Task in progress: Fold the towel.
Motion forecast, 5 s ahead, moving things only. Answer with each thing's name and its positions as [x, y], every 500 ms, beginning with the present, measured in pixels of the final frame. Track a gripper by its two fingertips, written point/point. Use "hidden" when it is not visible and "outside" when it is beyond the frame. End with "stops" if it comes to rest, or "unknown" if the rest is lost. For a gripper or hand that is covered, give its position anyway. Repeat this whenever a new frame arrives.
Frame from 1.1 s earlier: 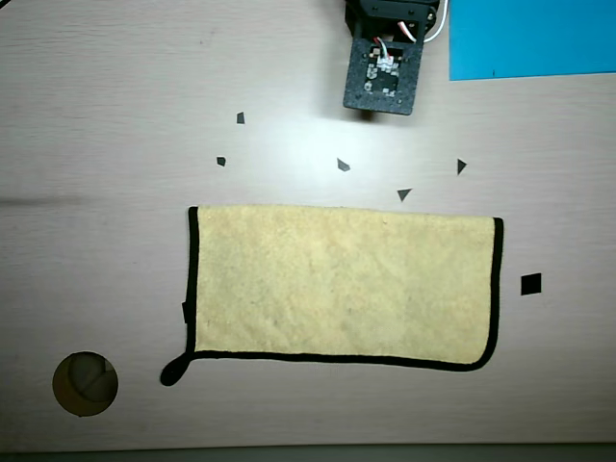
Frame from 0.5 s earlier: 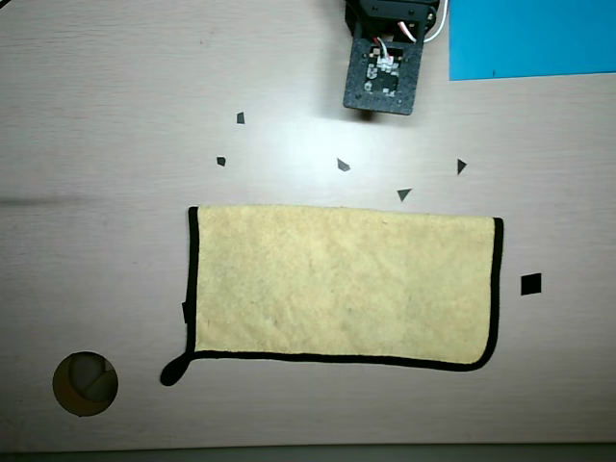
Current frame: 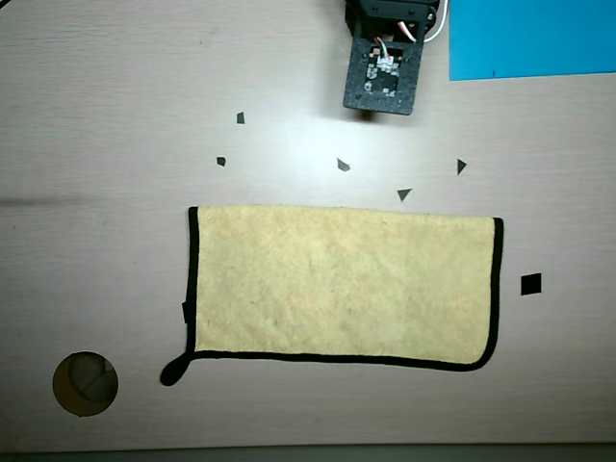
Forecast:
gripper: [371, 53]/[371, 53] [371, 53]/[371, 53] [371, 53]/[371, 53] [371, 53]/[371, 53] [367, 59]/[367, 59] [306, 74]/[309, 81] [269, 131]/[264, 157] [246, 181]/[238, 208] [238, 208]/[236, 235] [227, 228]/[226, 248] [235, 239]/[235, 240]

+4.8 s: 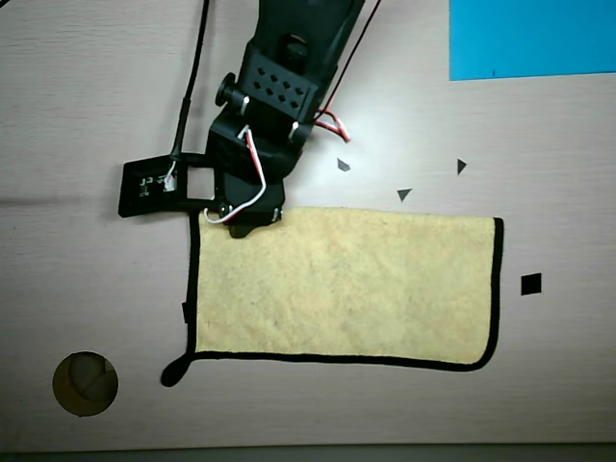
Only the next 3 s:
yellow towel with black trim: [345, 286] [347, 288] [375, 288] [402, 289] [431, 288] stops
gripper: [231, 232]/[231, 233] [238, 244]/[238, 244] [286, 300]/[286, 300] [378, 294]/[378, 294] [470, 267]/[470, 267] [467, 239]/[493, 242] [495, 187]/[540, 197]

